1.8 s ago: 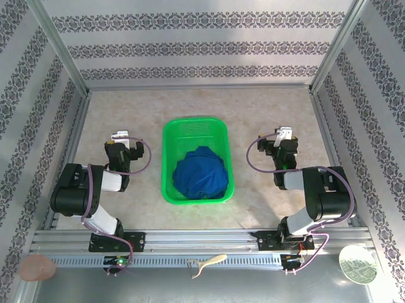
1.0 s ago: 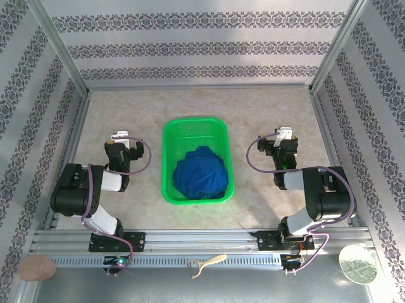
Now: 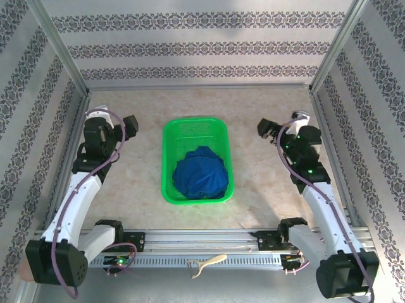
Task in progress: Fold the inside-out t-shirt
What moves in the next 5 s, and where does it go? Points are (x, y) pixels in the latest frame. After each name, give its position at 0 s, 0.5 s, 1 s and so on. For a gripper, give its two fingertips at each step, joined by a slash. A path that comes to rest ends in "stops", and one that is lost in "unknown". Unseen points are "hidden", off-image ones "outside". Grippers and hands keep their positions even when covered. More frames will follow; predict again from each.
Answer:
green plastic basket: (197, 160) (197, 160) (218, 150) (239, 140) (254, 133) (261, 122) (268, 114) (274, 112) (283, 108) stops
blue t-shirt: (200, 174) (200, 174) (219, 163) (237, 153) (251, 144) (259, 134) (266, 125) (274, 123) (285, 119) stops
robot's left gripper: (108, 124)/(131, 118) (130, 170)/(149, 161) (99, 149)/(115, 131) (109, 148)/(123, 131) (118, 152)/(132, 136) (135, 153)/(150, 140) (139, 153)/(155, 140) (144, 155)/(161, 143) (145, 155)/(162, 144) (146, 157)/(163, 145) (150, 156)/(167, 145)
robot's right gripper: (263, 119)/(282, 125) (181, 187)/(200, 176) (132, 215)/(150, 199) (168, 160)/(189, 153) (179, 161)/(199, 153) (223, 164)/(244, 165) (258, 139)/(280, 148) (199, 133)/(220, 133) (227, 125)/(248, 128) (263, 97)/(285, 106) (278, 115)/(294, 126)

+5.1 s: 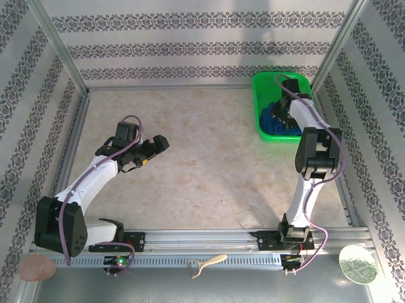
blue t-shirt: (285, 119) (286, 114) (230, 104) (222, 114) (213, 124) (204, 134) (202, 137) (200, 140) (195, 133) (197, 112) (192, 116)
robot's left gripper: (151, 157)/(167, 146) (152, 153)/(168, 144) (154, 143)/(169, 133) (157, 148)/(171, 138) (167, 157)/(183, 150) (185, 136)/(186, 136) (176, 133)/(176, 133) (176, 134)/(176, 134) (171, 110)/(171, 110) (156, 77)/(156, 77) (149, 76)/(149, 75)
robot's right gripper: (276, 116)/(289, 124) (276, 88)/(276, 88) (216, 70)/(216, 70) (195, 108)/(195, 108) (197, 116)/(197, 116) (205, 105)/(214, 109) (225, 131)/(238, 136) (214, 159)/(230, 160) (223, 123)/(223, 123) (241, 92)/(241, 92) (237, 96)/(237, 96)

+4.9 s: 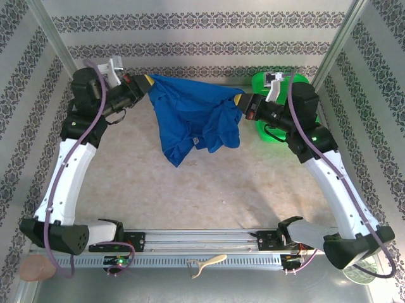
blue t-shirt: (195, 114) (182, 128) (185, 145) (185, 145) (190, 133) (195, 122) (197, 123) (196, 135) (196, 146) stops
robot's left gripper: (152, 80)/(152, 80) (154, 71)/(154, 71) (165, 101)/(175, 91) (135, 165)/(153, 154) (131, 190)/(149, 178) (138, 123)/(139, 123) (125, 84)/(126, 84) (139, 95)/(142, 90) (142, 141)/(153, 133) (148, 160)/(157, 154) (155, 154)/(155, 153)
robot's right gripper: (237, 98)/(237, 98) (231, 102)/(231, 102) (227, 128)/(241, 131) (220, 167)/(236, 166) (224, 158)/(224, 158) (246, 99)/(246, 99) (265, 77)/(265, 77) (245, 107)/(245, 107) (245, 120)/(245, 120) (246, 124)/(246, 124) (247, 131)/(247, 132)

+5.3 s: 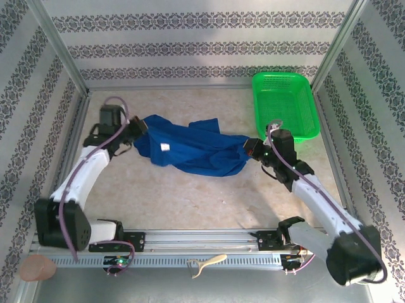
blue t-shirt: (193, 146) (193, 147) (195, 151) (195, 151) (194, 146) (190, 121) (195, 95) (192, 118) (183, 83) (187, 82) (195, 130)
robot's left gripper: (145, 128)/(145, 128) (133, 117)/(133, 117) (133, 127)/(133, 127) (132, 126)/(132, 126) (132, 126)/(132, 126) (117, 73)/(117, 73) (100, 55)/(100, 55) (107, 53)/(108, 53) (97, 14)/(97, 14) (140, 127)/(140, 127) (147, 163)/(158, 154)
robot's right gripper: (245, 143)/(246, 144) (248, 132)/(254, 137) (236, 141)/(245, 144) (233, 142)/(239, 143) (234, 148)/(234, 148) (256, 70)/(256, 70) (271, 68)/(271, 68) (262, 56)/(263, 56) (236, 18)/(237, 18) (225, 126)/(225, 126) (236, 148)/(247, 152)

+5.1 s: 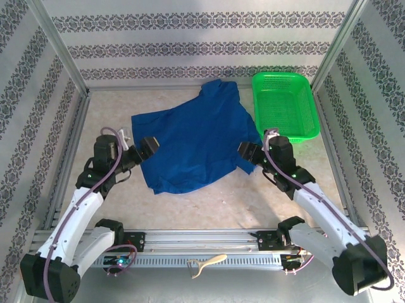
blue t-shirt: (196, 140) (195, 140) (190, 140) (185, 140) (185, 139) (190, 141) (196, 144) stops
robot's left gripper: (144, 153)/(157, 144) (163, 121)/(178, 113) (139, 140)/(152, 128) (157, 163)/(169, 149) (159, 128)/(173, 116) (156, 150)/(169, 137) (155, 144)/(170, 133) (153, 175)/(173, 172) (153, 173)/(173, 171) (157, 170)/(178, 174) (170, 169)/(190, 179)
robot's right gripper: (241, 146)/(252, 150) (229, 151)/(239, 156) (222, 138)/(231, 146) (220, 110)/(229, 117) (191, 149)/(202, 152) (219, 152)/(227, 158) (231, 140)/(240, 145) (230, 185)/(239, 187) (227, 187)/(235, 190) (229, 180)/(230, 180) (228, 171)/(235, 175)

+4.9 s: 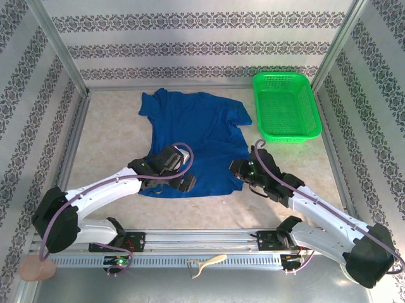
robot's left gripper: (170, 170)/(190, 181) (170, 166)/(191, 174) (169, 167)/(190, 175) (170, 167)/(190, 175) (170, 167)/(191, 175) (170, 167)/(191, 175) (184, 170)/(202, 185) (185, 168)/(201, 181) (211, 147)/(211, 147) (207, 156)/(207, 157) (211, 144)/(211, 144)
robot's right gripper: (231, 166)/(234, 167) (230, 190)/(239, 193) (231, 191)/(237, 193) (227, 189)/(235, 192) (227, 190)/(235, 193) (227, 184)/(227, 184) (225, 162)/(225, 162) (226, 162)/(226, 162) (224, 176)/(226, 177) (197, 174)/(197, 174) (186, 174)/(186, 174)

